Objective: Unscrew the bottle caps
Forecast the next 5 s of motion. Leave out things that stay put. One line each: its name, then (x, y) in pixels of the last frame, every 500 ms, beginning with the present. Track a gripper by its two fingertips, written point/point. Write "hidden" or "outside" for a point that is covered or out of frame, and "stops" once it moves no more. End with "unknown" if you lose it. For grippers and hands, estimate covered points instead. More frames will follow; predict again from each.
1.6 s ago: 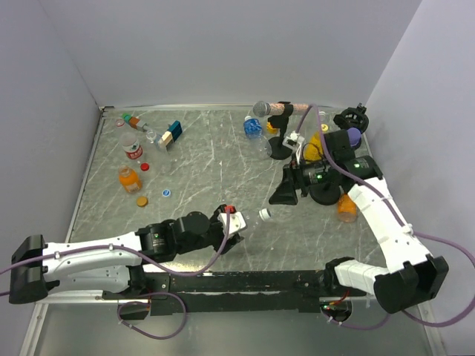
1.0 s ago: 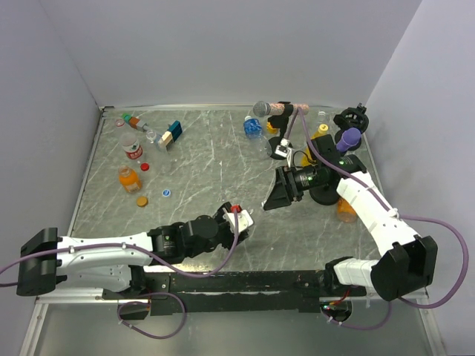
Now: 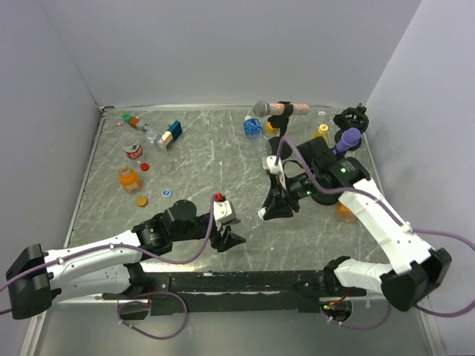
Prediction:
clear plastic bottle: (240, 225) (240, 221) (241, 217) (244, 215) (246, 216) (246, 219) (242, 225) (242, 224) (244, 220) (246, 216) (246, 223)
blue and white bottle cap: (263, 213) (261, 207) (261, 202) (265, 198) (266, 199) (266, 203) (264, 212) (263, 211) (265, 207) (268, 204) (268, 209)
robot's left gripper: (240, 223)/(245, 239) (234, 221)/(240, 237) (235, 211)/(244, 227) (238, 209)/(249, 224) (241, 210)/(251, 225) (242, 213)/(251, 229) (240, 225)/(246, 242) (235, 221)/(242, 237) (237, 213)/(245, 229) (242, 213)/(250, 229) (242, 217)/(250, 233)
robot's right gripper: (264, 217)/(262, 209) (263, 217)/(260, 194) (269, 199)/(274, 186) (264, 203)/(272, 199) (264, 200)/(269, 198) (267, 205)/(268, 202) (266, 220)/(264, 211) (278, 192)/(281, 173) (273, 204)/(278, 199) (268, 205)/(271, 202) (268, 209)/(269, 206)

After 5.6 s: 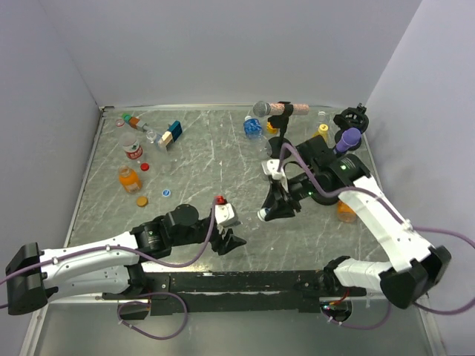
clear plastic bottle: (241, 228) (241, 223) (244, 219) (245, 219) (244, 222) (243, 228) (243, 229) (243, 220) (245, 218) (245, 220) (243, 223)
robot's left gripper: (240, 225)/(246, 242) (238, 220)/(245, 236) (241, 216)/(250, 232) (242, 215)/(251, 231) (242, 220)/(250, 237) (243, 226)/(249, 243) (240, 228)/(246, 244) (240, 215)/(249, 230) (240, 214)/(250, 229) (240, 214)/(249, 230) (238, 220)/(247, 236)
robot's right gripper: (264, 218)/(262, 210) (267, 210)/(271, 187) (262, 214)/(271, 207) (264, 208)/(268, 206) (266, 216)/(268, 211) (268, 222)/(266, 212) (270, 213)/(271, 189) (267, 209)/(276, 199) (265, 205)/(271, 202) (266, 206)/(268, 203) (265, 215)/(263, 206)

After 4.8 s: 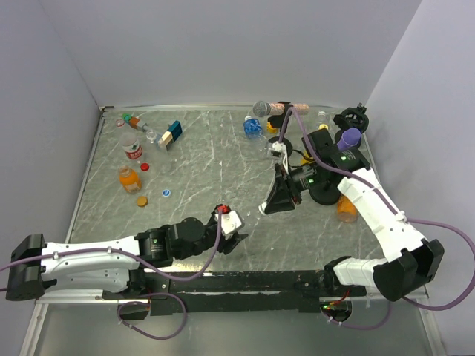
robot's right gripper: (265, 212)/(265, 206) (266, 217)/(263, 202) (264, 202)/(272, 182) (260, 210)/(270, 205) (260, 205)/(264, 203) (261, 207)/(261, 201) (261, 210)/(258, 198) (264, 201)/(269, 179) (260, 206)/(270, 202) (261, 206)/(268, 203) (263, 206)/(266, 204)

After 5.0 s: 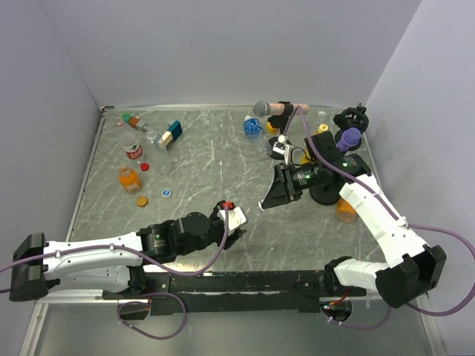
clear plastic bottle: (243, 217) (242, 222) (240, 224) (238, 222) (238, 221) (238, 222) (238, 222) (237, 222) (224, 215) (205, 205) (187, 194)
robot's left gripper: (237, 214)/(246, 229) (239, 217)/(247, 233) (236, 220)/(244, 236) (233, 218)/(242, 233) (235, 216)/(244, 231) (236, 215)/(245, 231) (235, 218)/(243, 234) (235, 218)/(242, 234) (230, 216)/(238, 233) (195, 194)/(207, 210) (186, 193)/(199, 206)
robot's right gripper: (263, 206)/(266, 204) (263, 212)/(262, 204) (263, 216)/(258, 198) (261, 207)/(270, 195) (260, 206)/(267, 203) (261, 205)/(264, 202) (263, 211)/(261, 202) (263, 209)/(260, 199) (268, 198)/(267, 189) (238, 204)/(241, 200) (193, 205)/(199, 203)

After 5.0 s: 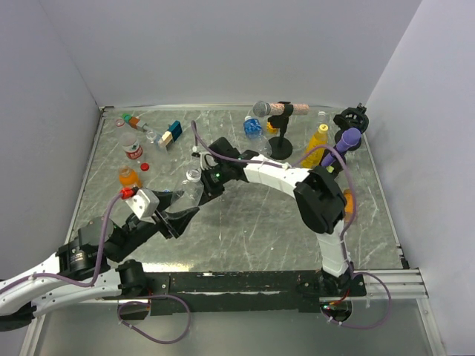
clear plastic bottle: (187, 194) (189, 194) (192, 191) (192, 173) (222, 166) (232, 162) (237, 173) (241, 183) (241, 187) (239, 187) (224, 191)
robot's left gripper: (186, 193)/(199, 206) (188, 194)/(201, 207) (191, 194)/(204, 206) (203, 177)/(215, 185) (230, 173)/(242, 180) (240, 168)/(252, 175) (227, 167)/(246, 178) (200, 153)/(220, 163) (225, 167)/(241, 175) (226, 169)/(235, 173) (221, 172)/(228, 176)
robot's right gripper: (195, 206)/(200, 204) (176, 194)/(186, 194) (205, 203)/(212, 192) (245, 225)/(233, 202) (243, 211)/(238, 194) (241, 207)/(236, 195) (241, 209)/(237, 199) (245, 217)/(241, 204) (246, 220)/(243, 207) (247, 221)/(243, 208) (247, 224)/(242, 204)

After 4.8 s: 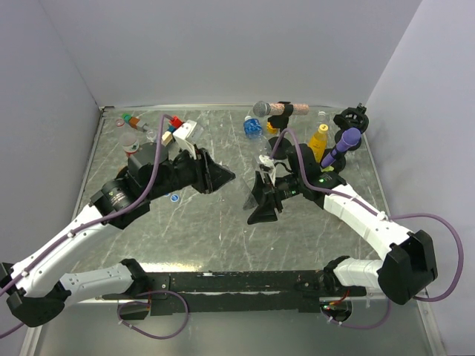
clear plastic bottle: (238, 186) (199, 199) (158, 177) (147, 164) (145, 161) stops
robot's left gripper: (227, 171)/(234, 174) (198, 180)/(206, 183) (151, 159)/(161, 159) (137, 151)/(146, 150) (136, 149)/(145, 148) (138, 151)/(147, 150) (127, 151)/(152, 147) (124, 142)/(152, 138) (165, 158)/(185, 164) (208, 180)/(223, 185) (220, 175)/(238, 176)
robot's right gripper: (247, 221)/(243, 208) (250, 216)/(249, 195) (254, 210)/(255, 189) (254, 210)/(255, 189) (255, 210)/(255, 189) (255, 210)/(255, 190) (256, 210)/(256, 189) (263, 211)/(264, 187) (272, 197)/(284, 175) (272, 197)/(281, 178) (282, 190)/(299, 171)

